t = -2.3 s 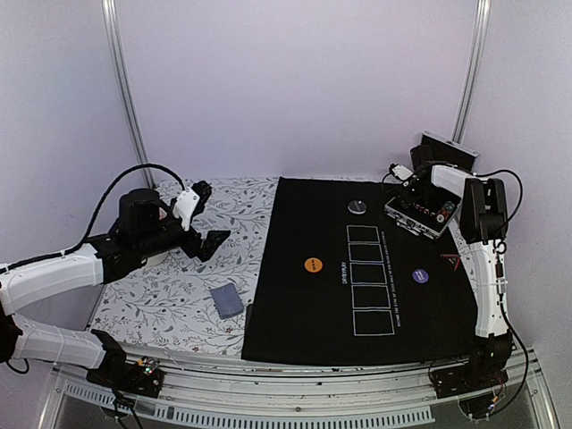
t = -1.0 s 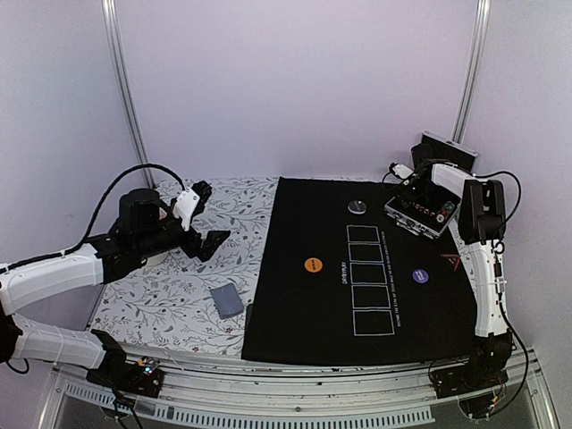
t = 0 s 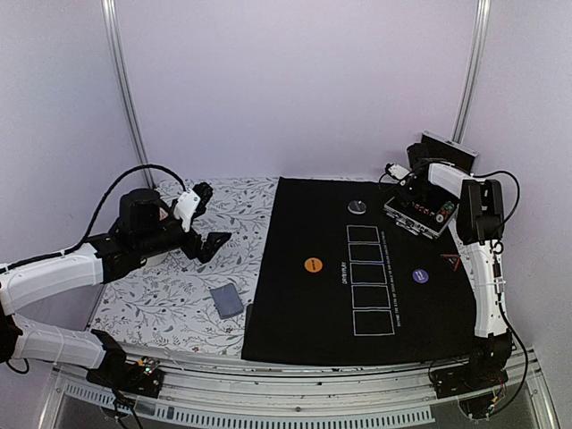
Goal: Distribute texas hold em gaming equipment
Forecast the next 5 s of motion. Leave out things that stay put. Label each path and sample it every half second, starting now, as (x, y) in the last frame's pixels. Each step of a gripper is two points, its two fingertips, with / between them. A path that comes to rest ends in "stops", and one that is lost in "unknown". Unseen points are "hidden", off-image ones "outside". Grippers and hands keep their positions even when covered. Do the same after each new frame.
stack of poker chips: hidden hidden hidden hidden hidden (403, 168) (377, 201) (352, 234) (333, 268) (344, 278) (367, 281)
left gripper: (231, 233)/(206, 208) (232, 235)/(207, 210) (232, 235)/(207, 210) (232, 235)/(207, 210) (232, 234)/(207, 209) (233, 233)/(208, 209) (239, 240)/(218, 211) (245, 247)/(228, 214) (266, 292)/(259, 251) (275, 306)/(268, 263) (282, 305)/(270, 263)
right gripper: (398, 198)/(410, 205) (399, 197)/(410, 203) (399, 196)/(411, 202) (399, 196)/(411, 202) (399, 179)/(411, 186) (396, 167)/(408, 174) (373, 197)/(380, 207) (349, 227)/(353, 241) (328, 260)/(333, 275) (338, 271)/(344, 286) (361, 274)/(367, 288)

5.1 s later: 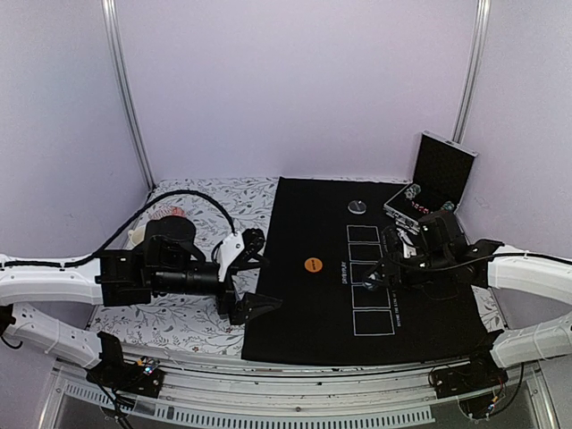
stack of poker chips: (372, 281) (396, 271) (386, 278) (353, 298) (346, 306) (347, 310) stops
left gripper: (282, 303)/(270, 262) (287, 302)/(272, 265) (298, 312)/(285, 276) (313, 332)/(306, 291) (327, 333)/(323, 294) (341, 328)/(339, 293) (350, 325)/(350, 292) (351, 326)/(351, 293) (351, 326)/(352, 293) (354, 324)/(355, 295) (356, 322)/(357, 300)
right gripper: (366, 273)/(372, 288) (390, 263)/(397, 276) (381, 270)/(388, 283) (348, 290)/(354, 303) (342, 297)/(347, 311) (343, 302)/(348, 315) (344, 305)/(349, 317) stops

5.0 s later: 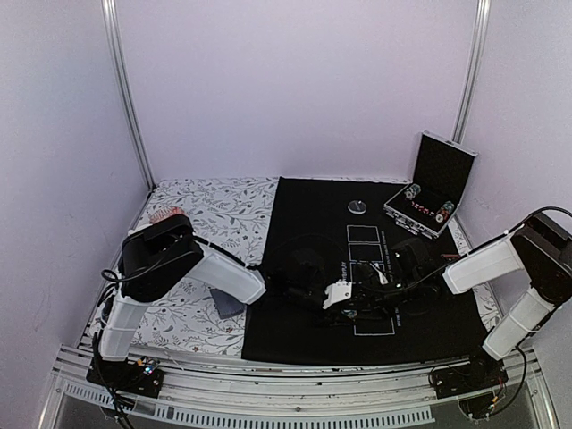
left gripper: (357, 322)/(357, 300) (356, 322)/(359, 303) (356, 322)/(360, 304) (356, 322)/(361, 304) (356, 323)/(363, 305) (351, 326)/(364, 303) (342, 334)/(367, 300) (321, 325)/(341, 286) (291, 284)/(285, 249) (272, 269)/(254, 236) (265, 271)/(249, 235)
right gripper: (347, 302)/(354, 317) (352, 292)/(361, 313) (364, 285)/(374, 307) (376, 280)/(388, 300) (388, 275)/(401, 293) (388, 273)/(402, 290) (387, 268)/(404, 283) (378, 265)/(400, 278) (342, 285)/(377, 287) (327, 301)/(367, 297) (334, 314)/(367, 309)

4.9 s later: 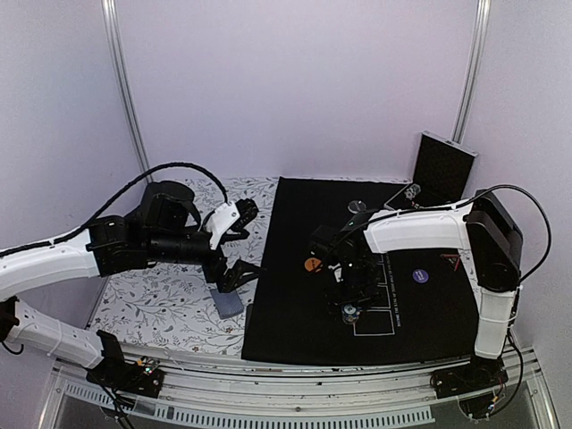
stack of poker chips: (350, 315) (350, 315) (350, 315) (350, 315) (359, 315) (375, 313) (395, 309) (414, 305) (425, 302) stops
right gripper: (333, 313)/(368, 307) (338, 317)/(365, 312) (340, 318)/(362, 313) (342, 318)/(359, 315) (351, 318)/(368, 315) (367, 315)/(384, 313) (387, 311)/(404, 309) (406, 306)/(423, 305) (417, 302)/(435, 302) (413, 297)/(441, 301) (406, 243)/(434, 249)

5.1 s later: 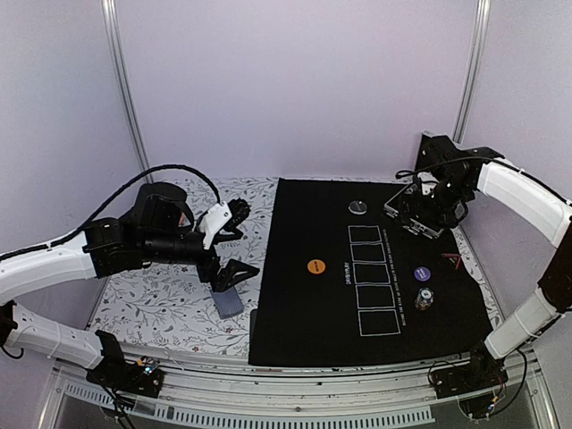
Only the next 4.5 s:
left gripper: (259, 271)/(243, 235) (257, 272)/(240, 237) (256, 274)/(238, 242) stops
right gripper: (403, 223)/(430, 229) (425, 202)/(445, 209) (432, 209)/(448, 214) (433, 212)/(448, 218) stops

